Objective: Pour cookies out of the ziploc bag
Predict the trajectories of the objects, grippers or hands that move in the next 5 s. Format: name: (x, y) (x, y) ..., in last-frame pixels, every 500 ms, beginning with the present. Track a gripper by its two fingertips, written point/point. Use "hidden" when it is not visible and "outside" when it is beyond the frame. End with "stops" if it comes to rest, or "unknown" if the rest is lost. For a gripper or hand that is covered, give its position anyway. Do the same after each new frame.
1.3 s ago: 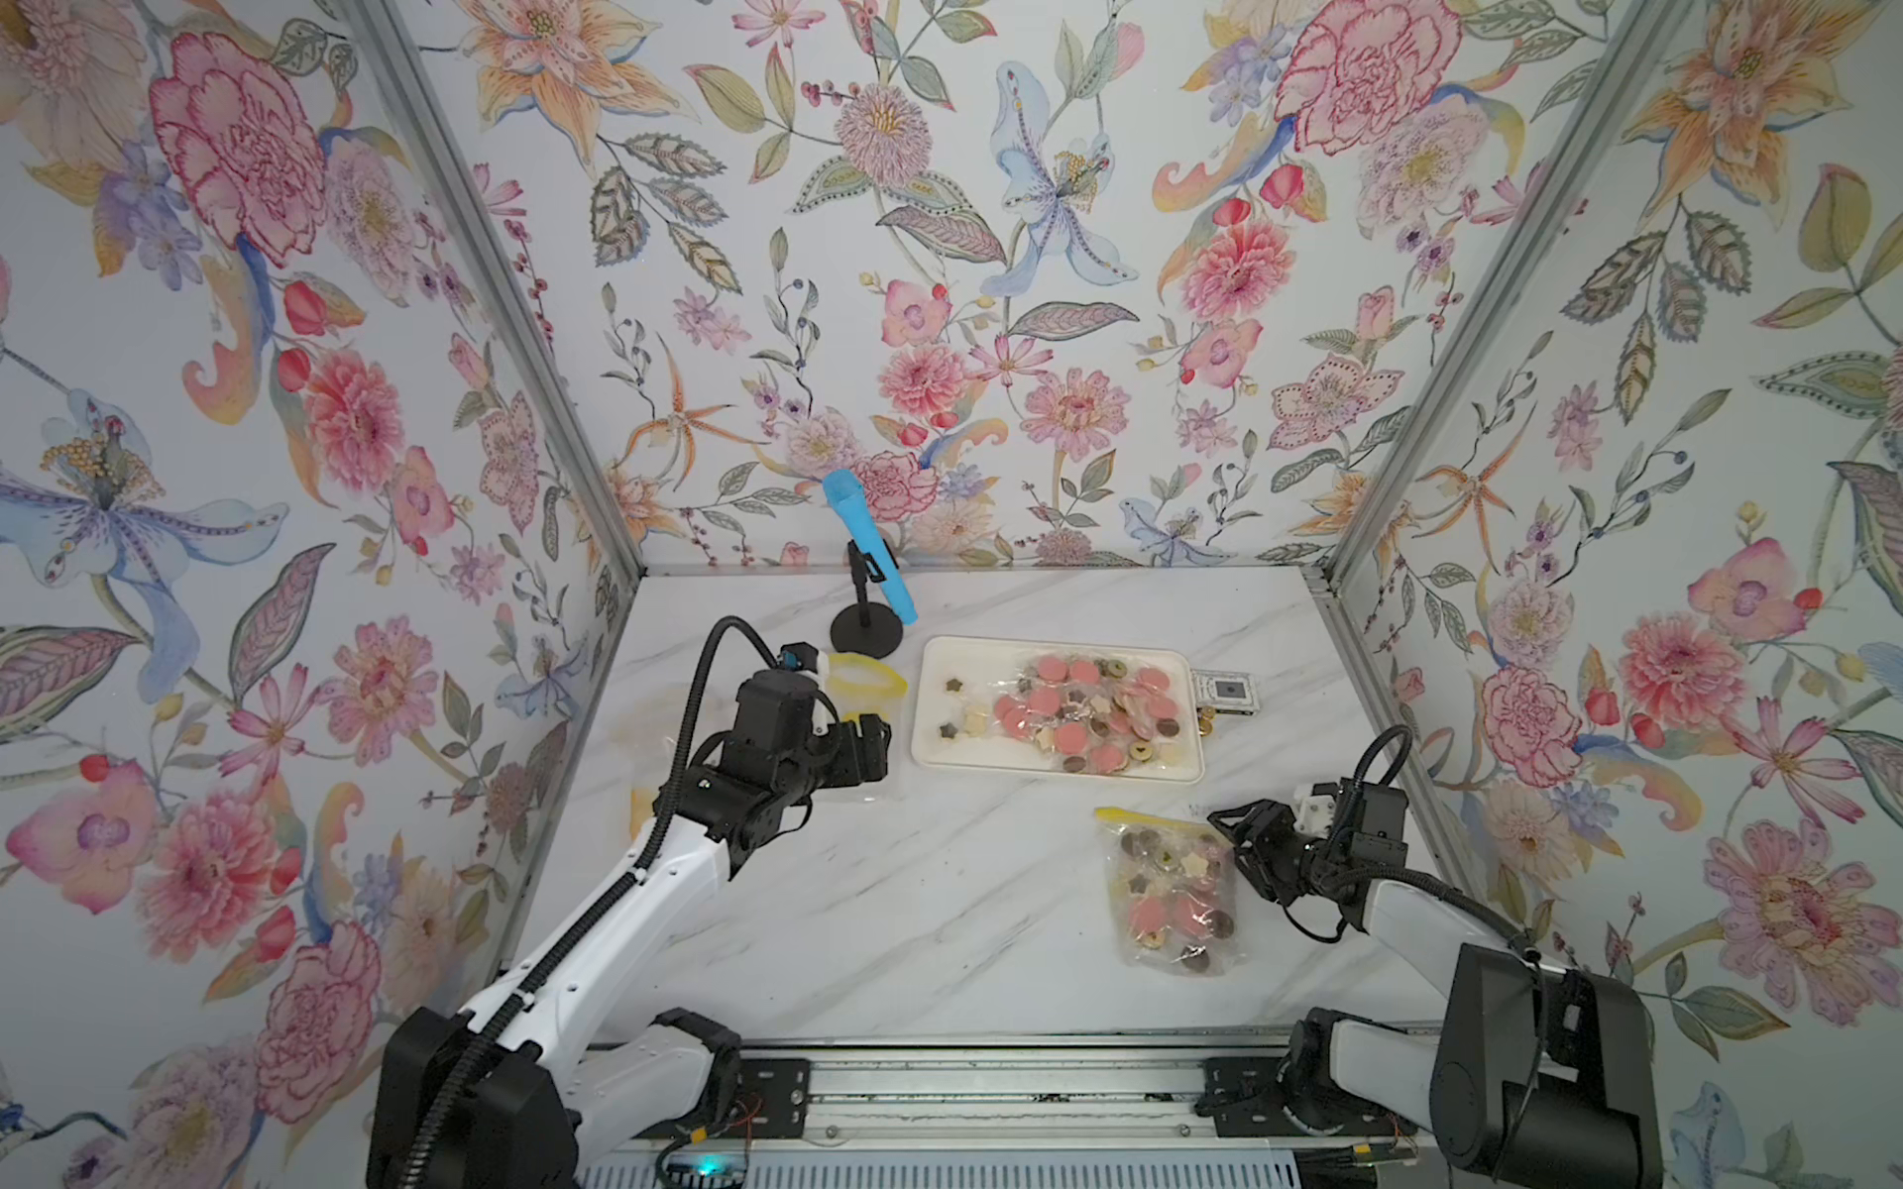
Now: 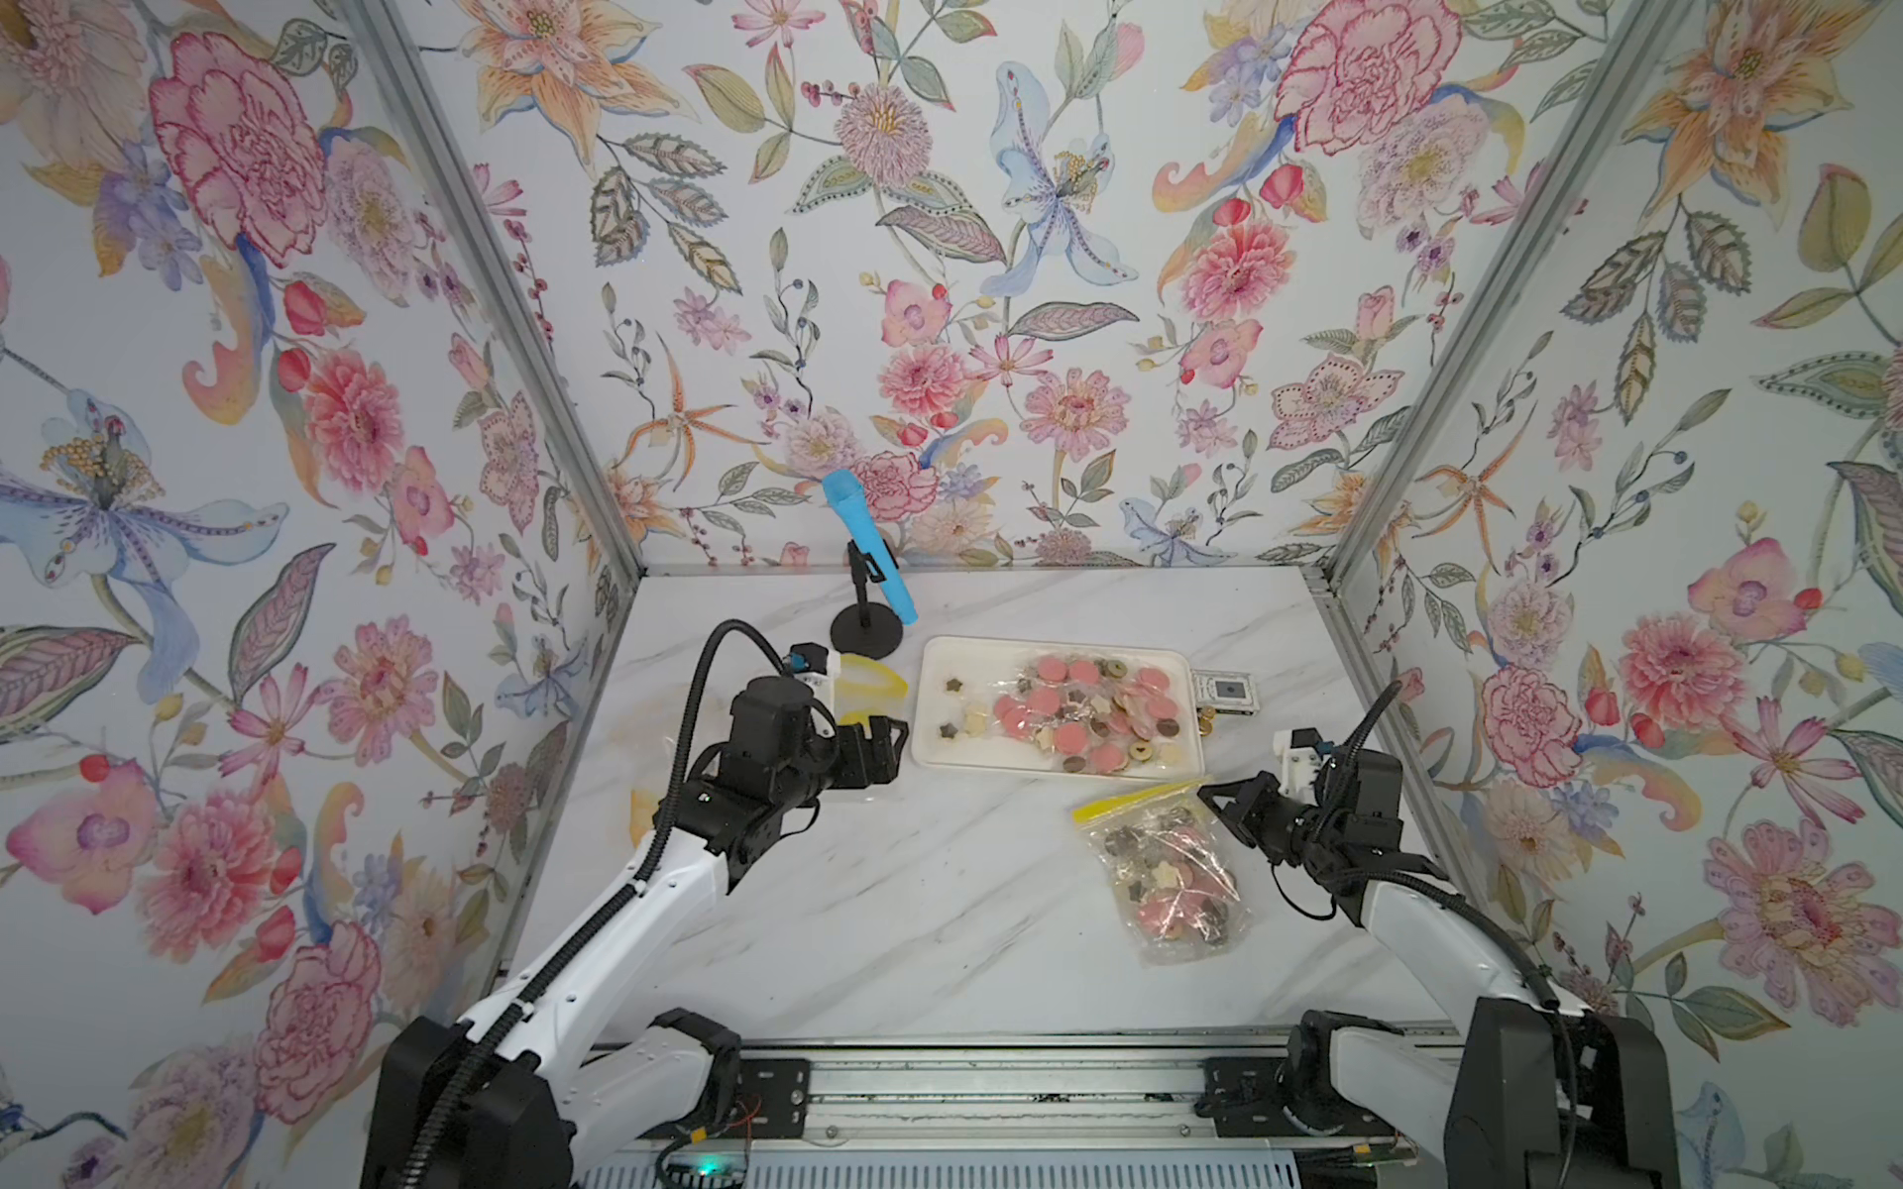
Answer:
clear ziploc bag of cookies with yellow seal: (1166, 874) (1130, 858) (1094, 842) (1059, 826) (1047, 825) (1029, 819) stops
robot's left gripper: (846, 732)/(907, 729) (931, 743)/(980, 764) (977, 772)/(1008, 798) (1006, 791)/(1026, 816) (1014, 817)/(1017, 821) (1015, 823)/(1015, 823) (1034, 815)/(1034, 815) (1032, 819)/(1032, 819) (1032, 819)/(1034, 820) (1015, 804)/(1039, 817) (1000, 809)/(1021, 821)
robot's right gripper: (1200, 791)/(1200, 792) (1141, 763)/(1142, 763) (1086, 773)/(1086, 773) (1065, 773)/(1065, 773) (1064, 766)/(1064, 766) (1049, 774)/(1064, 768) (1032, 777)/(1050, 779) stops

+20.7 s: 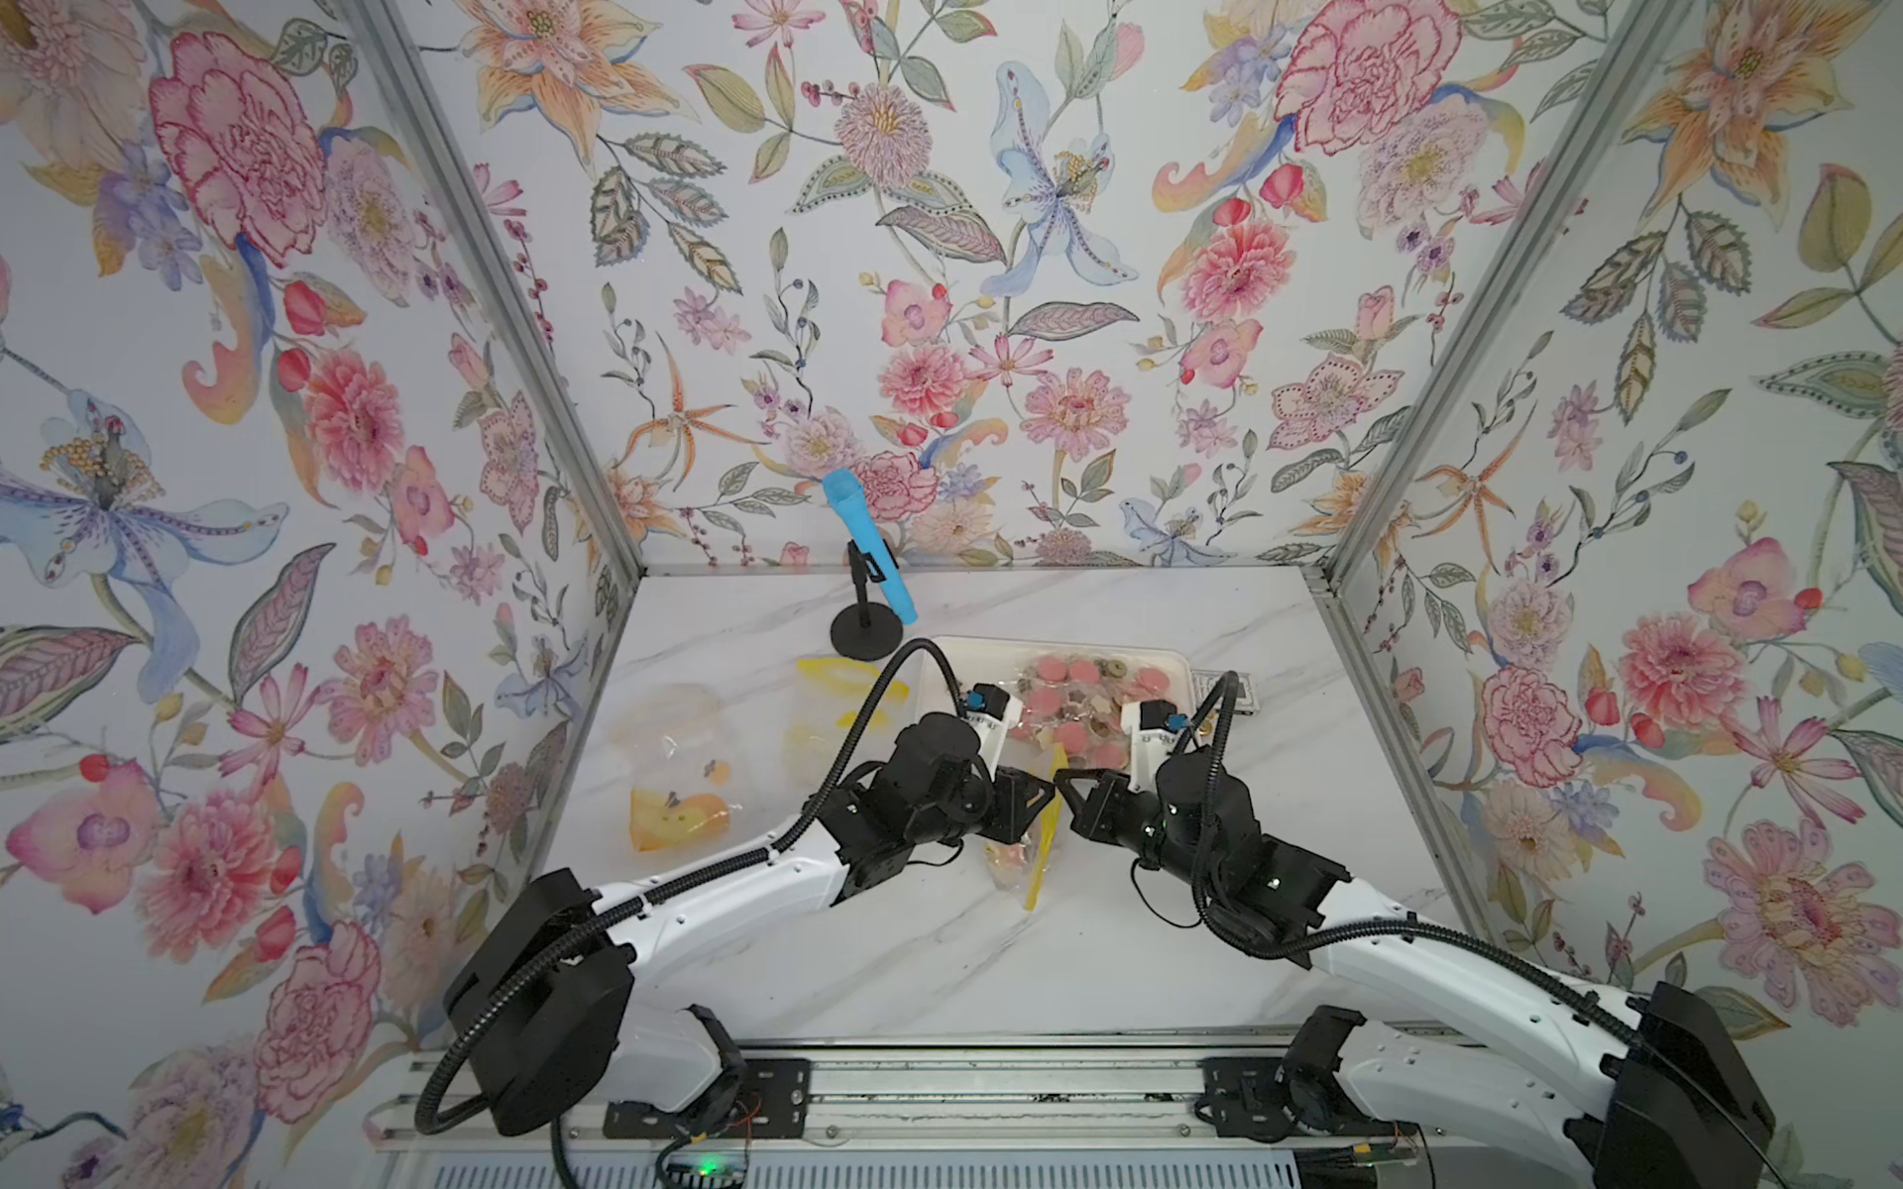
robot's left gripper: (1041, 789)/(1055, 793) (1050, 795)/(1050, 795) (1049, 793)/(1052, 794) (1054, 792)/(1054, 792) (1049, 793)/(1049, 793) (1038, 782)/(1038, 782) (1039, 775)/(1039, 775) (1040, 774)/(1040, 774) (1027, 768)/(1027, 768) (995, 747)/(995, 747) (997, 747)/(997, 747)

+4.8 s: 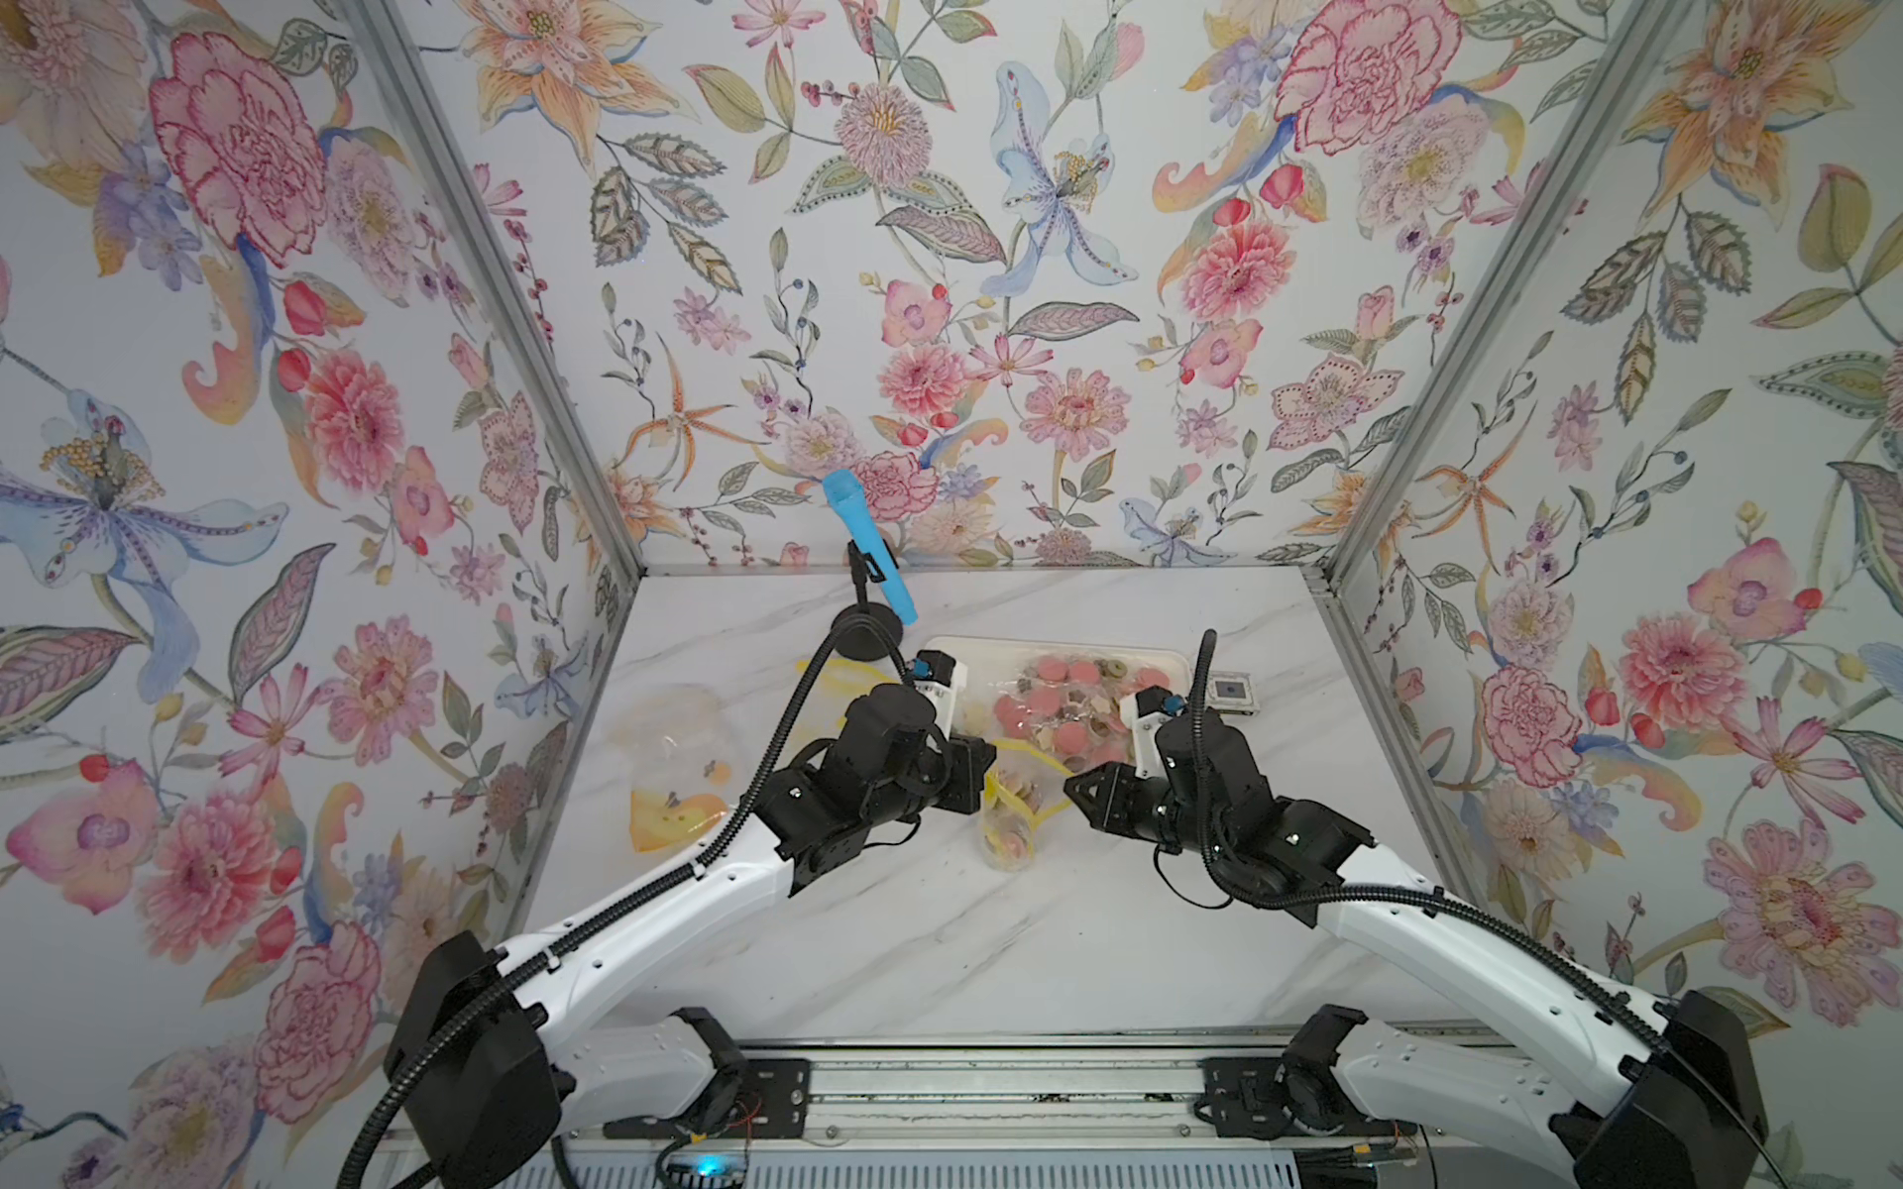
robot's left gripper: (993, 751)/(993, 751) (995, 744)/(995, 744) (991, 742)/(991, 742) (978, 737)/(978, 737) (981, 739)/(981, 739) (983, 737)/(983, 737) (983, 733)/(983, 733) (987, 735)/(987, 735) (989, 739)/(989, 739) (962, 738)/(989, 734) (919, 742)/(961, 734)
robot's right gripper: (1066, 785)/(1075, 788) (1016, 811)/(1049, 822) (1005, 812)/(1025, 821) (1029, 819)/(1029, 819) (1037, 805)/(1058, 810) (1019, 810)/(1055, 788) (981, 864)/(1013, 811) (977, 865)/(1005, 817) (990, 847)/(1000, 831) (988, 833)/(988, 832) (995, 779)/(996, 779)

